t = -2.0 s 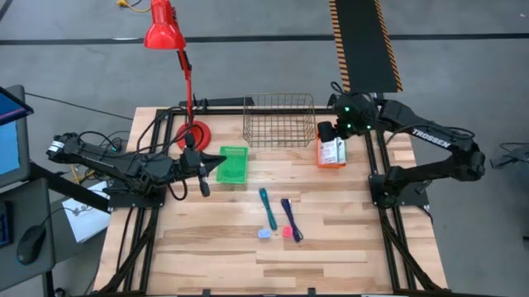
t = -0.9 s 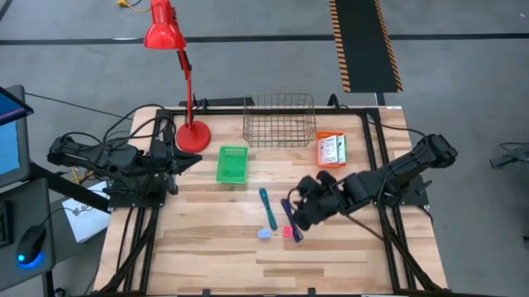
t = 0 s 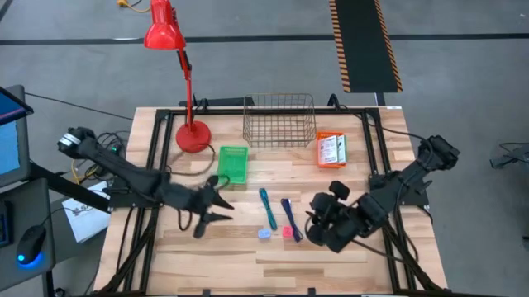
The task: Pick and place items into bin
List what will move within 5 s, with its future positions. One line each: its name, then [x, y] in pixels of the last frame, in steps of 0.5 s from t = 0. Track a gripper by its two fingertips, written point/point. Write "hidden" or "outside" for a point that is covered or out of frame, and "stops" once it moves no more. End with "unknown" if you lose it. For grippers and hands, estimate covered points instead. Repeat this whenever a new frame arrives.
light blue charger cube: [264, 233] [264, 233] [264, 233] [264, 233] [264, 233] [267, 233] [269, 233] [269, 233] [270, 233] [271, 233] [277, 242]
robot's left gripper: [233, 210]/[232, 218] [243, 228]/[243, 236] [243, 231]/[244, 238] [248, 228]/[249, 236] [255, 226]/[255, 234] [261, 227]/[261, 235] [261, 229]/[260, 237] [263, 229]/[262, 237] [266, 228]/[265, 236] [271, 228]/[269, 236] [277, 240]/[275, 247]
robot's right gripper: [307, 211]/[310, 204] [312, 218]/[316, 211] [315, 222]/[319, 216] stops

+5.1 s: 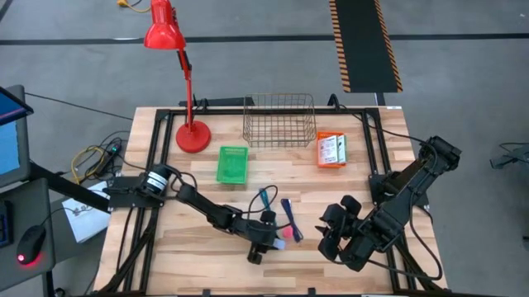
light blue charger cube: [279, 243] hidden hidden hidden hidden hidden hidden hidden hidden [225, 177] [225, 177]
robot's left gripper: [280, 242]/[278, 249] [273, 242]/[271, 248] [249, 195]/[249, 201] [223, 161]/[224, 167] [222, 161]/[222, 167] [226, 160]/[226, 167] [227, 160]/[226, 168] [231, 161]/[229, 174] [256, 196]/[253, 210] [278, 219]/[274, 232] [286, 227]/[282, 240]

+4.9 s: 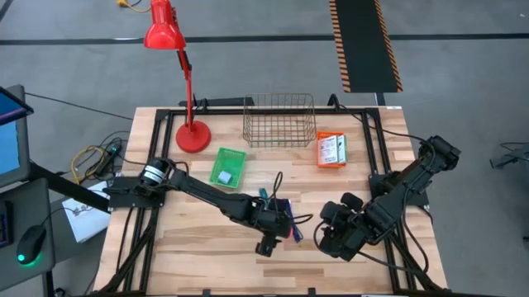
robot's left gripper: [285, 227]/[281, 240] [285, 228]/[281, 241] [289, 227]/[286, 240] [292, 224]/[288, 237] [294, 217]/[290, 230] [291, 221]/[287, 233] [291, 221]/[287, 233] [291, 223]/[288, 231] [283, 222]/[280, 229] [258, 184]/[256, 192] [227, 162]/[227, 169]
robot's right gripper: [323, 229]/[327, 219] [324, 226]/[329, 215] [325, 226]/[329, 215] [325, 226]/[329, 215] [325, 226]/[329, 215] [325, 226]/[329, 215] [325, 226]/[329, 215] [325, 226]/[329, 215] [324, 226]/[328, 216] [320, 223]/[324, 213] [308, 219]/[312, 210]

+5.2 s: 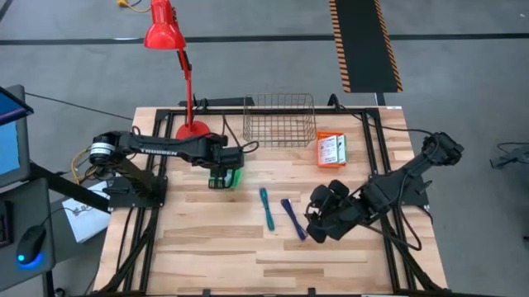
navy bundled cable: [294, 219] [294, 219] [294, 219] [294, 219] [294, 219] hidden [293, 220] [291, 220] [284, 215] hidden [288, 116]
robot's left gripper: [224, 160]/[223, 167] [224, 156]/[222, 172] [224, 145]/[225, 163] [202, 148]/[201, 167] [199, 163]/[195, 183] [196, 167]/[190, 188] [195, 172]/[188, 193] [195, 172]/[188, 193] [195, 171]/[187, 191] [189, 149]/[184, 169] [188, 142]/[186, 161]
robot's right gripper: [305, 215]/[310, 206] [294, 203]/[300, 196] [292, 207]/[299, 201] [288, 225]/[295, 220] [274, 228]/[281, 224] [284, 215]/[292, 211] [289, 218]/[296, 214] [290, 221]/[297, 218] [278, 209]/[278, 208] [280, 135]/[281, 135] [285, 110]/[287, 107]

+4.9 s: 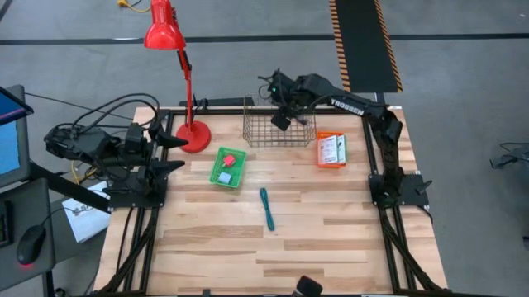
navy bundled cable: [289, 114] [285, 124] [285, 124] [285, 124] [285, 124] [285, 124] [285, 124] hidden hidden [285, 124] [285, 124]
teal bundled cable: [267, 209] [267, 209] [267, 209] [267, 209] [267, 209] [267, 208] [269, 202] hidden hidden [287, 117] [285, 134]
robot's left gripper: [188, 142]/[185, 162] [189, 143]/[186, 162] [190, 154]/[183, 173] [189, 164]/[178, 183] [189, 164]/[178, 183] [188, 164]/[178, 183] [188, 164]/[178, 183] [188, 163]/[178, 182] [189, 150]/[183, 169] [189, 145]/[185, 163] [188, 147]/[182, 167]
robot's right gripper: [286, 111]/[288, 109] [274, 133]/[279, 127] [262, 175]/[268, 171] [258, 201]/[265, 198] [263, 205]/[269, 202] [263, 214]/[269, 212] [269, 210]/[269, 210] [272, 151]/[272, 151] [289, 109]/[289, 109] [286, 109]/[287, 106] [276, 120]/[280, 114]

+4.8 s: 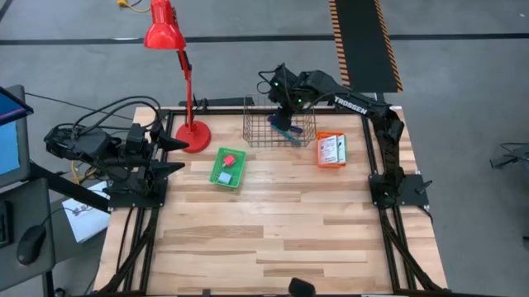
robot's left gripper: [189, 145]/[185, 164] [173, 146]/[163, 168] [167, 141]/[163, 160] [181, 150]/[177, 167] [196, 157]/[194, 172] [195, 154]/[195, 168] [195, 154]/[196, 169] [201, 161]/[203, 176] stops
robot's right gripper: [280, 114]/[282, 108] [274, 138]/[278, 133] [245, 161]/[251, 155] [282, 146]/[287, 137] [325, 123]/[327, 114] [347, 134]/[348, 127] [346, 147]/[346, 142] [332, 157]/[333, 152] stops

